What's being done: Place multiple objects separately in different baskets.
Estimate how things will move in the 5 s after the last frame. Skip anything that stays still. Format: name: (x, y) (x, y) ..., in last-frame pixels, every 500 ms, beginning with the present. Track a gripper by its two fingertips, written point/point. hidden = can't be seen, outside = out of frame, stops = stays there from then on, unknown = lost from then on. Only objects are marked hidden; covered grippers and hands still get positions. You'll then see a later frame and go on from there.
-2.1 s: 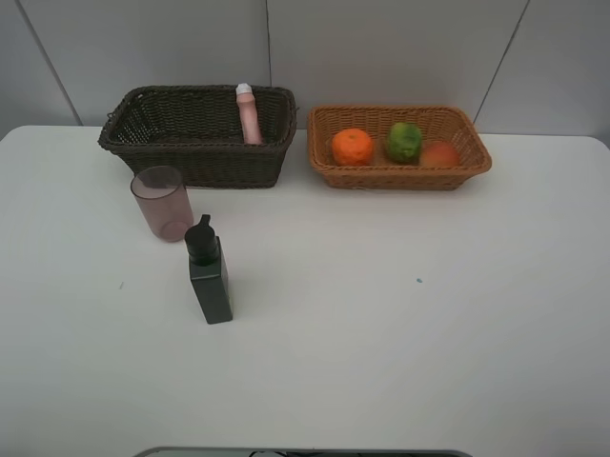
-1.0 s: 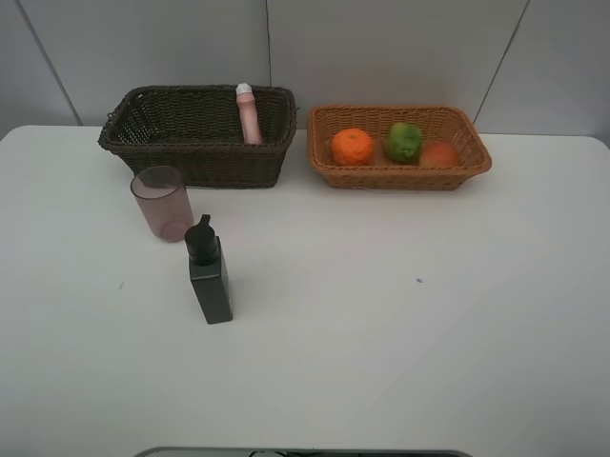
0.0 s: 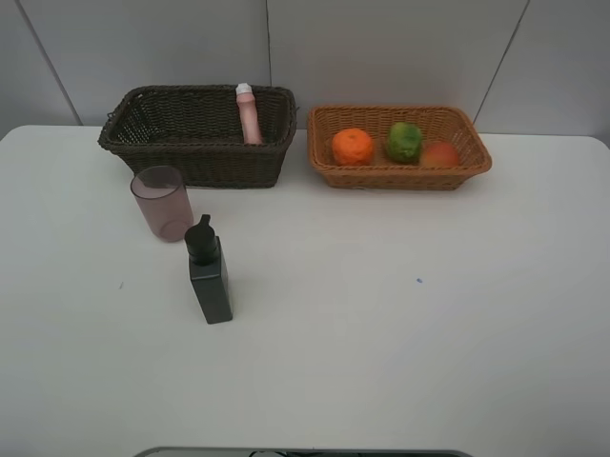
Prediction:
translucent pink cup: (162, 203) (162, 203) (162, 203) (162, 203) (162, 203) (161, 201) (160, 199) (160, 199) (152, 176) (136, 106) (145, 67)
left gripper: outside (46, 142)/(119, 139) (59, 167)/(128, 169) (82, 177)/(145, 179) (98, 192)/(158, 194) (113, 198)/(155, 197) (130, 197)/(145, 195) (132, 197)/(144, 194) (120, 177)/(133, 173) (101, 110)/(114, 105) (110, 64)/(123, 64)

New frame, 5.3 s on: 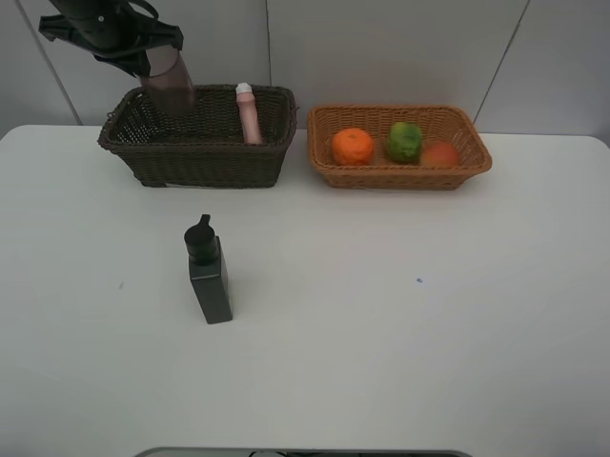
translucent pink cup: (167, 80) (173, 112) (173, 121) (167, 125) (165, 126) (165, 126) hidden hidden hidden hidden hidden
left gripper: (135, 77)/(147, 76) (152, 114)/(162, 113) (142, 119)/(174, 120) (128, 115)/(183, 118) (113, 74)/(166, 78) (114, 72)/(177, 78) (132, 126)/(203, 124) (151, 185)/(229, 174) (161, 218)/(245, 206) (168, 239)/(247, 231) (174, 260)/(250, 256)

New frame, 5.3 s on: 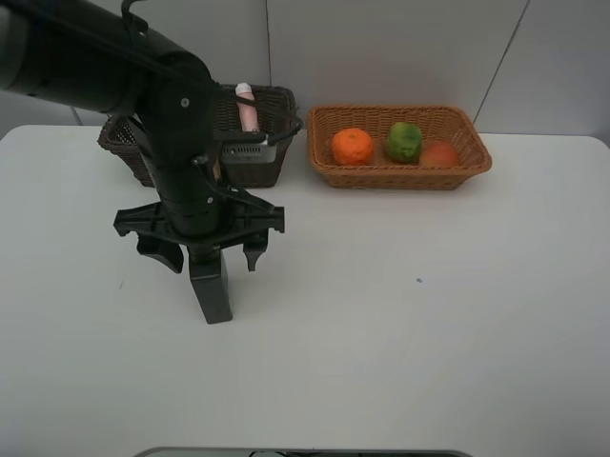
black pump bottle: (209, 271) (213, 273) (217, 275) (217, 272) (212, 228) (191, 138) (185, 77) (201, 94) (205, 112) (208, 123) (204, 130)
left gripper: (178, 272)/(252, 270) (192, 274)/(245, 272) (203, 276)/(239, 273) (203, 273)/(239, 270) (193, 230)/(234, 229) (169, 139)/(210, 139) (165, 78)/(204, 80) (184, 93)/(220, 96) (180, 102)/(227, 105) (172, 101)/(231, 104) (159, 90)/(233, 93)

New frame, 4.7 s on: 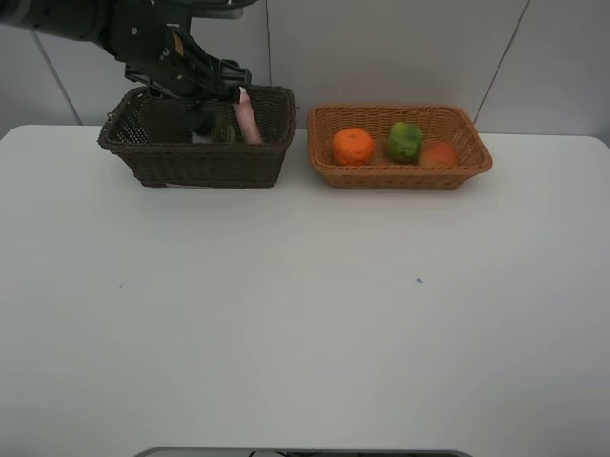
black pump bottle: (210, 129) (200, 131) (193, 138) stops
pink bottle with white cap: (247, 118) (246, 118) (242, 120) (237, 128) stops
left gripper: (168, 101)/(234, 103) (150, 76)/(232, 79) outside outside outside outside outside outside outside outside outside

